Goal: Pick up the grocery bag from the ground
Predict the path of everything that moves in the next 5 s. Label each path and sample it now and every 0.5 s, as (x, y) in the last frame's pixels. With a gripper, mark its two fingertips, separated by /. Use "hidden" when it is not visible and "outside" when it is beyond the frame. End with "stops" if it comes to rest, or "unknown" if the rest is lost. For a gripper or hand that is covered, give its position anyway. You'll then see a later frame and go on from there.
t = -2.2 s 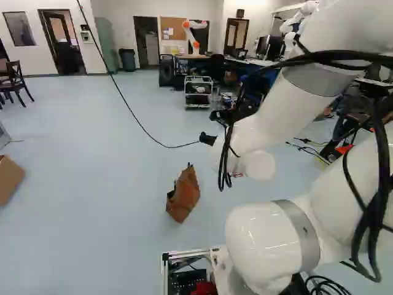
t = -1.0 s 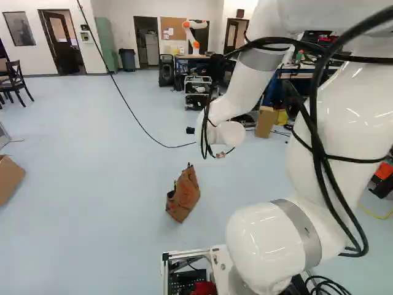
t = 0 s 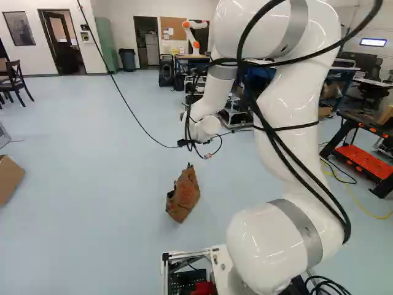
robot's right gripper: (181, 145)/(202, 143) (178, 150)/(198, 149) (174, 155)/(194, 155) (171, 161)/(190, 162) (169, 168)/(188, 172) (169, 171)/(187, 175) (169, 172)/(186, 176) (169, 173)/(186, 177) (169, 174)/(186, 178) (170, 175)/(185, 180) (172, 179)/(183, 182)

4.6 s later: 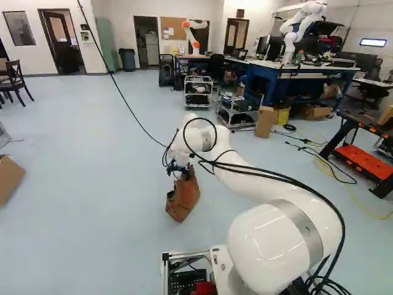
brown paper grocery bag: (184, 195) (182, 197) (178, 196) (176, 194) (178, 192) (180, 189) (182, 187) (184, 185) (186, 184) (188, 183) (191, 182)
robot's right gripper: (170, 176)/(185, 180) (173, 179)/(182, 182) (177, 180)/(178, 180) (177, 177)/(178, 177) (178, 174)/(179, 174) (180, 171)/(181, 171) (183, 169)/(183, 169) (185, 166)/(185, 167) (187, 164)/(188, 165) (190, 163)/(191, 163) (193, 161)/(194, 162)

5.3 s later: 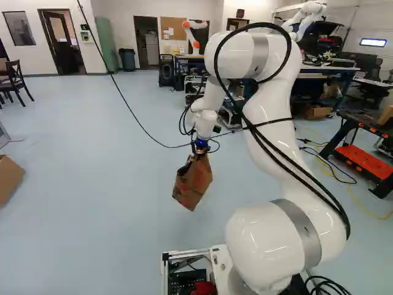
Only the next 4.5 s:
brown paper grocery bag: (193, 182) (195, 182) (198, 183) (201, 183) (204, 182) (208, 176) (212, 169) (213, 163) (213, 157) (213, 151)
robot's right gripper: (195, 161)/(196, 161) (198, 160)/(199, 160) (201, 159)/(202, 160) (203, 159)/(204, 159) (205, 157)/(206, 158) (209, 154)/(210, 154) (214, 148)/(214, 148) (216, 141)/(217, 141) (215, 136)/(216, 136) (215, 134)/(216, 134)

